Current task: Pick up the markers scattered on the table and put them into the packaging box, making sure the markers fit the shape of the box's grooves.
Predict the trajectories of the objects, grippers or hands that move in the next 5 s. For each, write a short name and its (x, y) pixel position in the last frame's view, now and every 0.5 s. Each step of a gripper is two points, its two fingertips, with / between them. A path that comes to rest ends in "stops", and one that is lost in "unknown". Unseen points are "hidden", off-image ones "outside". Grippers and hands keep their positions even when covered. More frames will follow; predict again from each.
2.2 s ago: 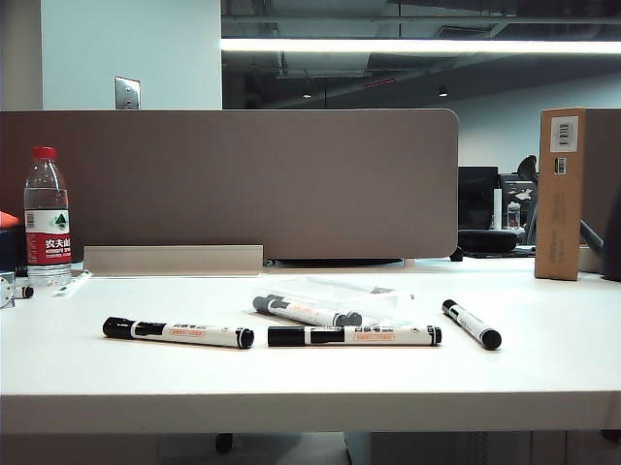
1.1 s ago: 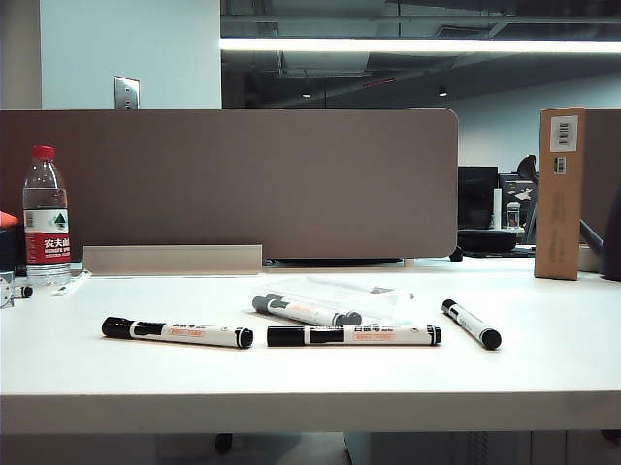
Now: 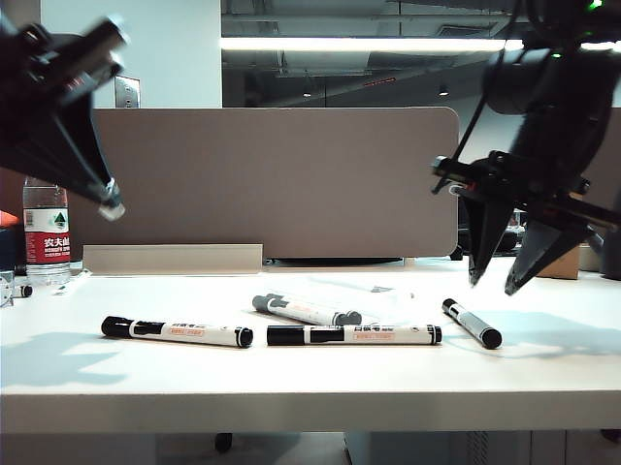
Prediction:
black-capped white marker: (472, 325) (472, 325) (481, 313) (472, 297) (392, 287) (336, 275) (324, 257) (311, 239) (318, 259) (319, 276) (319, 299)
robot's left gripper: (107, 204)/(107, 204) (88, 229)/(88, 229) (78, 236)/(78, 236) (72, 239)/(72, 239) (61, 241)/(61, 241) (53, 243)/(53, 243) (50, 244)/(50, 244) (46, 244)/(46, 244) (29, 247)/(29, 247) (33, 245)/(33, 245) (40, 242)/(40, 242)
robot's right gripper: (472, 280)/(508, 291) (458, 294)/(490, 300) (470, 324)/(479, 325) (462, 259)/(470, 259) (359, 287)/(366, 288) (337, 279)/(344, 279) (329, 271)/(336, 272) (308, 236)/(314, 236) (317, 263)/(324, 263) (316, 264)/(329, 264) (328, 231)/(349, 233)

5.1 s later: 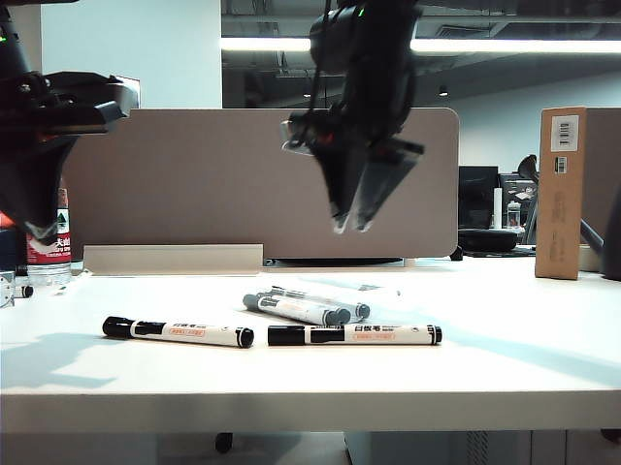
black-capped white marker: (354, 335) (354, 335) (354, 335) (354, 335) (359, 335) (352, 282) (323, 220) (320, 240) (326, 273) (331, 301) (331, 301)
robot's left gripper: (44, 239)/(44, 239) (68, 226)/(68, 226) (67, 226)/(67, 226) (68, 226)/(68, 226) (69, 225)/(69, 225) (76, 221)/(76, 221) (79, 219)/(79, 219) (79, 219)/(79, 219) (79, 219)/(79, 219) (76, 220)/(76, 220) outside
robot's right gripper: (336, 226)/(358, 228) (403, 234)/(426, 244) (402, 309)/(417, 302) (397, 326)/(407, 318) (402, 338)/(407, 335) (397, 251)/(399, 253) (344, 227)/(349, 227) (342, 257)/(347, 257) (340, 260)/(357, 258) (323, 237)/(343, 240) (200, 230)/(228, 237)

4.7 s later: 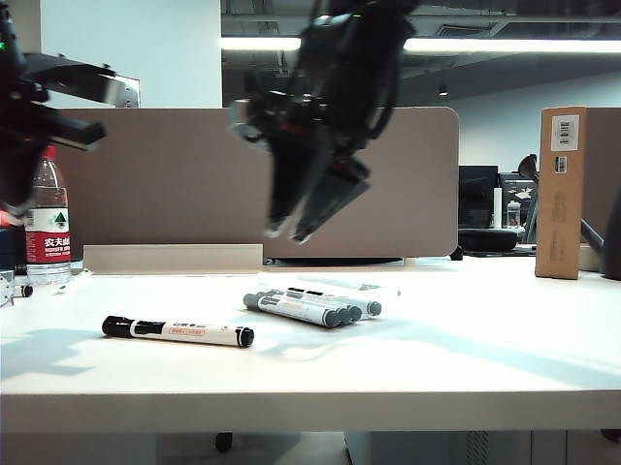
black-capped white marker: (178, 332) (178, 332) (178, 332) (182, 330) (187, 328) (189, 328) (186, 328) (187, 328) (189, 327) (190, 327) (196, 292)
robot's left gripper: (22, 213)/(22, 213) outside outside outside outside outside outside outside outside outside outside
robot's right gripper: (276, 220)/(300, 232) (174, 276)/(204, 275) (179, 321)/(208, 313) (188, 310)/(192, 309) (181, 323)/(195, 319) (181, 335)/(185, 334) (179, 335)/(182, 334) (170, 303)/(196, 298) (168, 297)/(201, 290) (178, 329)/(203, 322) (191, 320)/(198, 319)

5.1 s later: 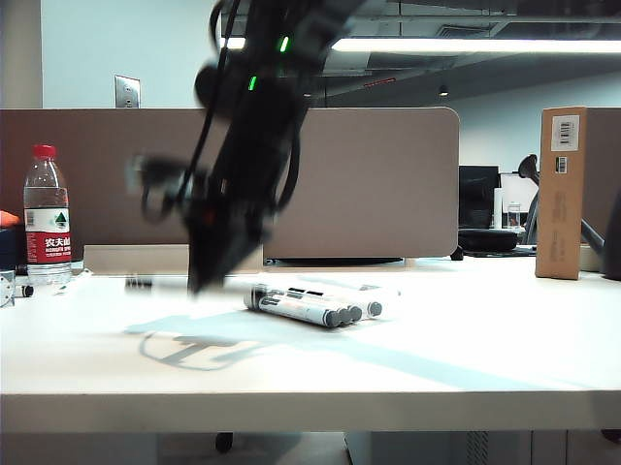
black-capped white marker: (197, 286) (317, 231) (321, 239) (324, 272) (325, 289) (325, 290) (322, 303) stops
robot's left gripper: outside (4, 61)/(4, 61) (87, 109)/(87, 109) (88, 110)/(88, 110) (87, 111)/(87, 111) (75, 119)/(75, 119) (77, 118)/(77, 118) (79, 117)/(79, 117) (77, 94)/(77, 94) (63, 13)/(63, 13) (24, 13)/(24, 13)
robot's right gripper: (195, 297)/(201, 296) (305, 229)/(311, 230) (317, 237)/(323, 238) (312, 256)/(319, 257) (311, 261)/(326, 263) (327, 263)/(329, 263) (338, 285)/(341, 285) (329, 272)/(333, 273) (305, 102)/(307, 104) (355, 103)/(358, 105) (372, 66)/(375, 69)

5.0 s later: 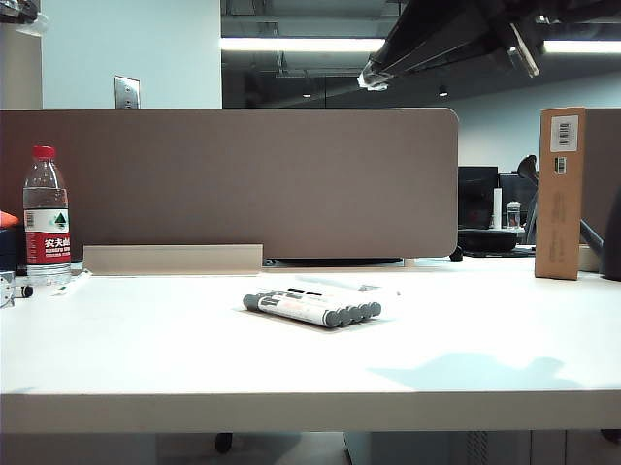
robot's left gripper: (24, 13)/(24, 13) outside outside outside outside stops
robot's right gripper: (372, 66)/(375, 69) (372, 67)/(375, 70) (372, 67)/(375, 70) (372, 67)/(375, 70) (372, 67)/(375, 70) (372, 67)/(375, 70) (372, 67)/(375, 70) (384, 57)/(387, 60) (579, 42)/(582, 44) outside outside

